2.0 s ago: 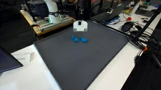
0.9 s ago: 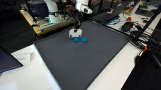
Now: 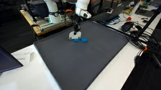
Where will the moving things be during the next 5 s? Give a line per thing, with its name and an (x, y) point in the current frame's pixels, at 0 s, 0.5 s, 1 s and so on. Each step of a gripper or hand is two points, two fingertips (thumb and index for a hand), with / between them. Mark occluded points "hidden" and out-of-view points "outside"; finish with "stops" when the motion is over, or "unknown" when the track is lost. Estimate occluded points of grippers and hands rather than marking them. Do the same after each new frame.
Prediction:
white dough scraper: (75, 35) (75, 36) (76, 37) (76, 38) (74, 39) (70, 41) (69, 38) (69, 32) (70, 26) (75, 24) (79, 23)
small blue dough piece: (76, 40) (76, 40) (76, 41) (76, 41) (76, 42) (72, 43) (71, 44) (70, 45) stops
human hand on the right: (92, 3)/(93, 2) (92, 3)/(93, 2) (91, 4)/(93, 3) (90, 4)/(92, 3) (89, 4)/(91, 3) (88, 4)/(89, 3) (88, 3)/(90, 3) (89, 3)/(91, 3) (90, 3)/(92, 3) (91, 4)/(92, 3) (91, 4)/(93, 4)
gripper: (75, 35)/(75, 34) (75, 35)/(75, 35) (76, 37)/(75, 36) (76, 38)/(76, 38) (74, 39)/(74, 39) (70, 41)/(70, 40) (60, 42)/(60, 42) (59, 36)/(59, 36) (68, 26)/(68, 26) (76, 23)/(76, 22) (78, 20)/(78, 20)

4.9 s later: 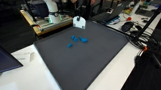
white dough scraper: (79, 23) (81, 22) (83, 23) (86, 23) (86, 24) (85, 27) (84, 28) (83, 30) (81, 31) (79, 34) (79, 34)
gripper: (78, 21)/(78, 21) (80, 20)/(80, 20) (82, 20)/(82, 20) (85, 21)/(85, 21) (86, 22)/(86, 22) (85, 25)/(85, 25) (84, 26)/(85, 26) (84, 27)/(84, 27) (82, 29)/(82, 29) (79, 32)/(80, 32) (78, 33)/(78, 33)

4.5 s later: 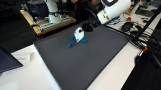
white dough scraper: (79, 34) (79, 34) (79, 34) (78, 35) (78, 35) (77, 35) (77, 36) (77, 37) (80, 38) (82, 38) hidden
gripper: (79, 32)/(80, 32) (78, 33)/(78, 33) (78, 33)/(78, 33) (78, 32)/(78, 32) (77, 32)/(77, 32) (76, 33)/(76, 33) (75, 33)/(75, 33) (74, 35)/(75, 35) (78, 37)/(78, 37) (79, 38)/(80, 38) (78, 36)/(78, 36)

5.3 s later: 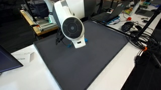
white dough scraper: hidden hidden hidden (79, 34) (78, 34) (75, 34) (74, 33) (74, 31) (74, 29) (74, 26) (74, 23)
gripper: (77, 36)/(77, 35) (76, 35)/(76, 34) (77, 37)/(77, 37) (78, 36)/(78, 35) (76, 33)/(76, 33) (73, 34)/(73, 33) (71, 32)/(72, 32) (72, 30)/(72, 30) (72, 28)/(73, 28) (73, 25)/(73, 25) (72, 21)/(72, 21)

